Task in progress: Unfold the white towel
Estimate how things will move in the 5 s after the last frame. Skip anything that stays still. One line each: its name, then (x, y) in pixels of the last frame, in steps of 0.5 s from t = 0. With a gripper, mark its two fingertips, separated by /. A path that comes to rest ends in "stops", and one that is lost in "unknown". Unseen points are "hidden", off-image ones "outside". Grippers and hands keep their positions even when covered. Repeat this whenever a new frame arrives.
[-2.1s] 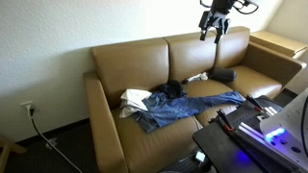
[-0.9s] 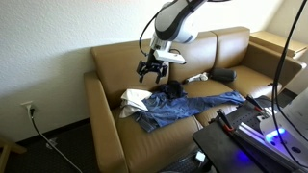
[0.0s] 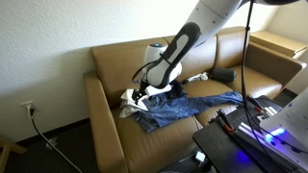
white towel: (134, 102) (134, 102) (134, 102) (134, 102) (134, 102) (134, 102) (137, 97) (140, 91) (145, 85) (155, 78) (166, 70)
gripper: (149, 100)/(137, 104) (141, 98)/(131, 106) (139, 98)/(128, 105) (141, 102)/(132, 109) (138, 98)/(130, 105) (137, 99)/(133, 103) (137, 104)/(136, 104) (139, 89)/(138, 89) (143, 72)/(142, 71) (152, 58)/(152, 57) (159, 57)/(158, 57)

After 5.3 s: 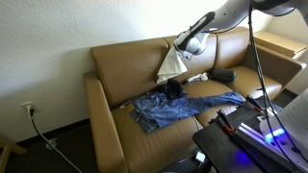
white towel: (171, 66) (194, 58) (204, 62) (211, 67) (220, 65) (228, 61) (235, 60) (243, 59) (246, 58) (242, 45) (243, 41)
gripper: (175, 50)/(175, 49) (198, 42)/(198, 41) (204, 49)/(204, 49) (222, 54)/(222, 54) (232, 56)/(232, 55) (242, 51)/(242, 51) (241, 53)/(241, 52) (249, 50)/(250, 49) (254, 46)/(255, 45) (252, 33)/(252, 32) (251, 22)/(252, 21)

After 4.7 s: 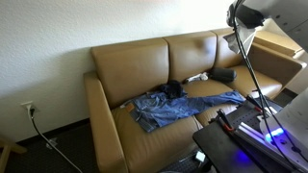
white towel: (240, 40) (244, 42) (242, 48) (230, 58) (233, 58) (231, 55) (242, 55) (237, 52) (243, 52) (240, 49) (241, 51)
gripper: (251, 26)/(251, 25) (253, 24)/(253, 24) (255, 29)/(255, 29) (237, 41)/(237, 41) (237, 41)/(237, 41) (243, 35)/(244, 34) (245, 34)/(245, 33) (247, 26)/(248, 26) (253, 25)/(254, 24) (251, 29)/(252, 29) (242, 31)/(243, 30)

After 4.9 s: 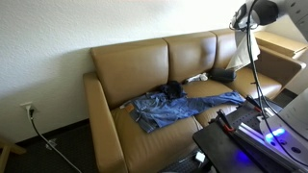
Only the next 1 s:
white towel: (244, 51) (234, 50) (234, 54)
gripper: (247, 31)/(248, 30) (238, 32)/(239, 31) (244, 36)/(244, 36)

